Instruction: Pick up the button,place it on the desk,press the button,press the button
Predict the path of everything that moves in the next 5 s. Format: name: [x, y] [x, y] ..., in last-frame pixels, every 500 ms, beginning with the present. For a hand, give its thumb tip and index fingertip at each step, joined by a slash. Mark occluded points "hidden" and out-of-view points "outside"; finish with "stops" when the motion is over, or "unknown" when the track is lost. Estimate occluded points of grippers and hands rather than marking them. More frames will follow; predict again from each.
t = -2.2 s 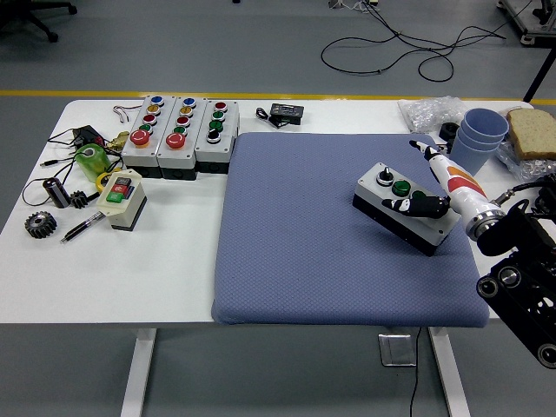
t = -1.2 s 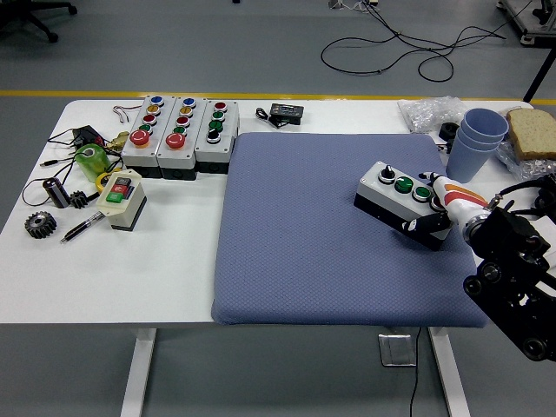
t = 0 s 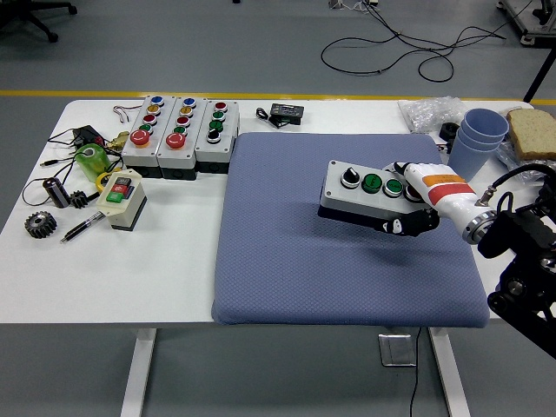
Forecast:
grey four-button control box: [376, 197] [353, 235] [348, 248] stops
five-fingered robot hand: [376, 227]/[385, 172] [362, 260]/[355, 206] [354, 274]/[347, 219] [356, 270]/[340, 205] [356, 251]/[348, 176] [367, 244]/[366, 189] [380, 243]/[382, 211] [385, 254]/[387, 222] [383, 260]/[386, 231] [380, 257]/[383, 230] [378, 257]/[382, 229]

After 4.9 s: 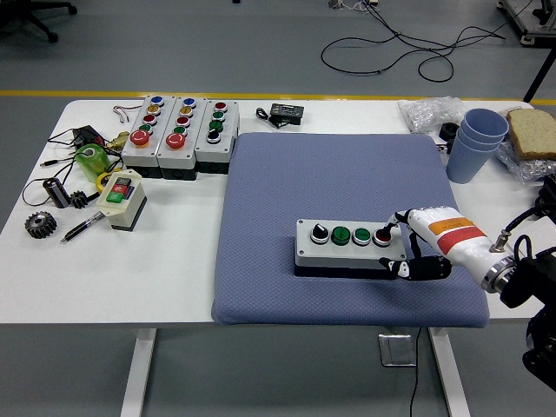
five-fingered robot hand: [380, 261]/[384, 233] [373, 242]/[376, 215] [365, 255]/[367, 228] [359, 258]/[362, 231] [355, 255]/[358, 227] [349, 255]/[352, 228] [351, 256]/[353, 229] [354, 249]/[357, 222] [356, 257]/[359, 230] [356, 259]/[359, 233] [365, 220]/[369, 186]

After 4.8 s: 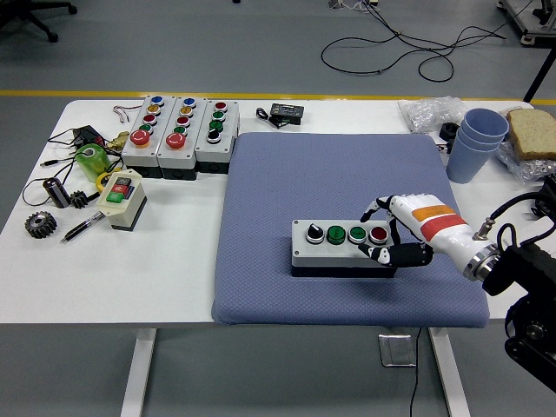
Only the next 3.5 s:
five-fingered robot hand: [359, 247]/[362, 220] [374, 179]/[379, 136] [422, 143]/[435, 109] [471, 140]/[466, 117] [493, 153]/[482, 121] [489, 162]/[490, 120] [459, 155]/[492, 115] [456, 165]/[493, 127]

